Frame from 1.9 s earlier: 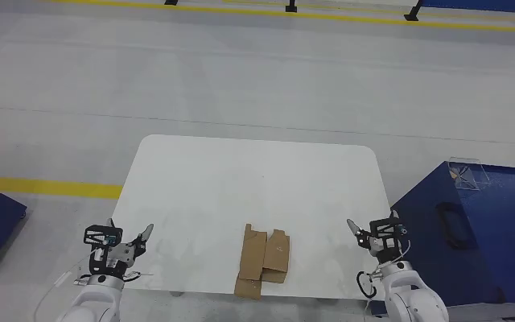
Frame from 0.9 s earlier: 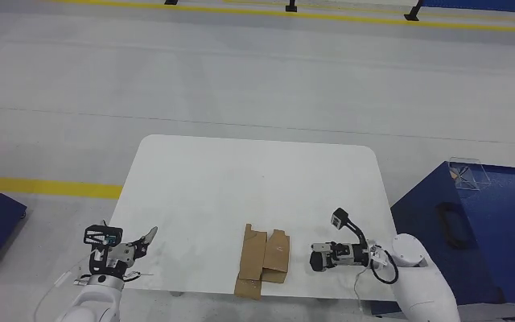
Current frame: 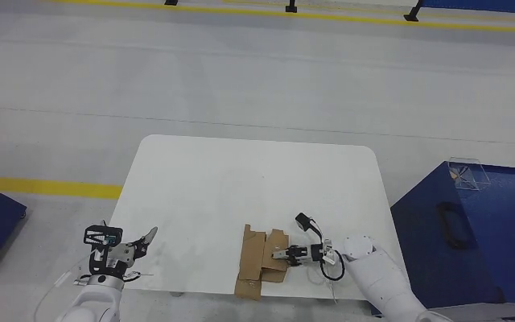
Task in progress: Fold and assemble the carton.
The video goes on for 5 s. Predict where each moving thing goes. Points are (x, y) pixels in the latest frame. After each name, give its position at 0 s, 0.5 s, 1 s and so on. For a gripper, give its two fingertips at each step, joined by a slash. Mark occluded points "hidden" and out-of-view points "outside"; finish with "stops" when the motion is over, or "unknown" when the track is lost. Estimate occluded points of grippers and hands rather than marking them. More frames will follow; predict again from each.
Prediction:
brown cardboard carton: (262, 260) (262, 226) (278, 216) (287, 208) (388, 214) (283, 155) (283, 187) (272, 205) (274, 198) (289, 198) (291, 212)
robot's right gripper: (271, 254)/(276, 260) (271, 228)/(271, 228) (312, 213)/(312, 212) (308, 216)/(307, 216) (394, 192)/(393, 193) (286, 163)/(287, 163) (303, 162)/(302, 163) (293, 203)/(292, 203) (282, 215)/(281, 215) (317, 221)/(317, 220) (294, 218)/(294, 217)

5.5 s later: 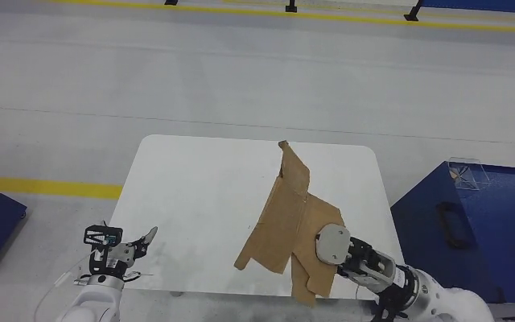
brown cardboard carton: (294, 226) (348, 241) (276, 225) (315, 216) (336, 199) (318, 177) (296, 210) (276, 227) (265, 231) (244, 256) (230, 271)
robot's left gripper: (106, 222)/(158, 229) (106, 222)/(158, 229) (106, 222)/(158, 229) (106, 222)/(158, 229) (106, 222)/(158, 229) (106, 222)/(158, 229) (106, 222)/(158, 229) (106, 222)/(158, 229) (129, 222)/(159, 216) (205, 263)/(199, 253) (220, 266)/(218, 262)
robot's right gripper: (313, 237)/(314, 237) (360, 265)/(361, 264) (298, 239)/(297, 239) (296, 240)/(296, 239) (339, 194)/(339, 195) (304, 182)/(304, 183) (330, 215)/(329, 216) (304, 231)/(303, 231) (278, 238)/(277, 238) (250, 269)/(249, 269) (246, 270)/(246, 270)

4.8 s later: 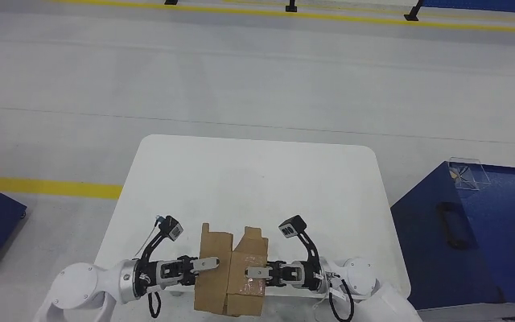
brown cardboard carton: (231, 271) (228, 270) (232, 238) (244, 220) (243, 220) (251, 224) (256, 241) (251, 262) (252, 262) (253, 252) (249, 249)
robot's left gripper: (219, 269)/(217, 261) (217, 264)/(217, 264) (209, 217)/(209, 217) (232, 224)/(231, 223) (225, 219)/(224, 219) (187, 199)/(134, 189) (200, 204)/(140, 190) (242, 244)/(212, 222) (238, 238)/(212, 219) (216, 223)/(191, 209) (197, 237)/(214, 255)
robot's right gripper: (245, 272)/(245, 272) (250, 270)/(243, 270) (295, 272)/(270, 233) (265, 271)/(260, 228) (247, 247)/(247, 246) (260, 230)/(260, 230) (259, 266)/(260, 265) (263, 280)/(263, 279) (264, 281)/(264, 280) (270, 266)/(270, 266) (268, 261)/(268, 261)

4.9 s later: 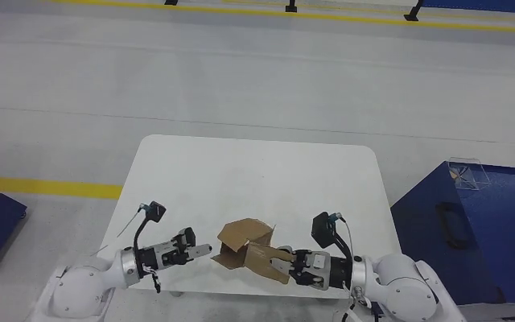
brown cardboard carton: (250, 248) (244, 254) (237, 260) (234, 260) (234, 256) (244, 233) (244, 235) (241, 229) (242, 224) (240, 223) (242, 233)
robot's left gripper: (197, 236)/(210, 249) (200, 236)/(224, 260) (207, 243)/(232, 259) (231, 258)/(231, 258) (234, 245)/(234, 245) (255, 253)/(254, 253) (254, 252)/(254, 251) (253, 246)/(253, 246) (252, 239)/(251, 239) (252, 238)/(251, 238) (253, 252)/(253, 251)
robot's right gripper: (269, 261)/(270, 261) (261, 265)/(261, 265) (252, 273)/(252, 273) (256, 270)/(256, 270) (265, 280)/(276, 245) (292, 225)/(310, 213) (287, 228)/(309, 220) (263, 252)/(287, 243) (270, 239)/(291, 228) (269, 233)/(290, 223) (270, 226)/(294, 220)

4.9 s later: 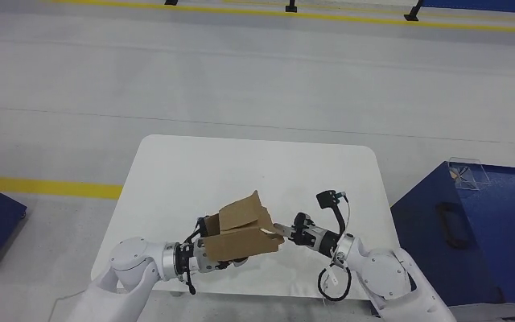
brown cardboard carton: (241, 230) (247, 245) (249, 245) (249, 241) (246, 231) (245, 229) (249, 234) (249, 233) (238, 219) (240, 221) (241, 222)
robot's left gripper: (252, 247)/(251, 247) (257, 264)/(257, 263) (258, 253)/(258, 252) (260, 255)/(260, 254) (257, 246)/(257, 246) (259, 245)/(259, 244) (259, 249)/(259, 248) (261, 248)/(261, 248) (252, 231)/(251, 231) (254, 235)/(254, 235) (255, 236)/(255, 235)
robot's right gripper: (273, 227)/(295, 221) (265, 224)/(289, 218) (283, 222)/(302, 212) (270, 229)/(291, 220) (277, 222)/(296, 215) (277, 224)/(297, 216) (266, 224)/(287, 217) (265, 224)/(287, 216) (274, 223)/(297, 216) (257, 223)/(286, 213) (270, 203)/(305, 195)

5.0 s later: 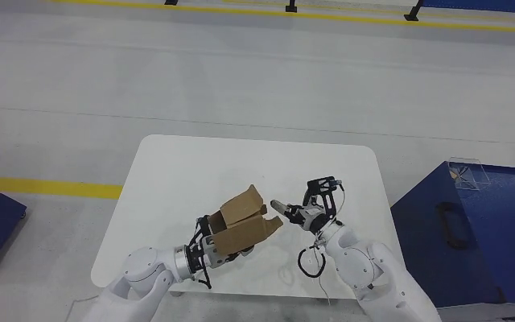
robot's left gripper: (255, 236)/(255, 235) (255, 234)/(255, 233) (254, 229)/(254, 229) (253, 226)/(253, 225) (256, 227)/(256, 227) (258, 235)/(258, 234) (257, 238)/(257, 237) (258, 240)/(258, 240) (259, 242)/(259, 242) (256, 243)/(256, 243) (255, 245)/(255, 244)
robot's right gripper: (270, 203)/(305, 195) (256, 205)/(295, 193) (248, 214)/(288, 200) (277, 197)/(314, 193) (266, 219)/(292, 217) (265, 215)/(291, 211) (261, 219)/(290, 213) (263, 216)/(291, 210) (261, 216)/(289, 209) (257, 220)/(287, 213) (254, 220)/(284, 214)

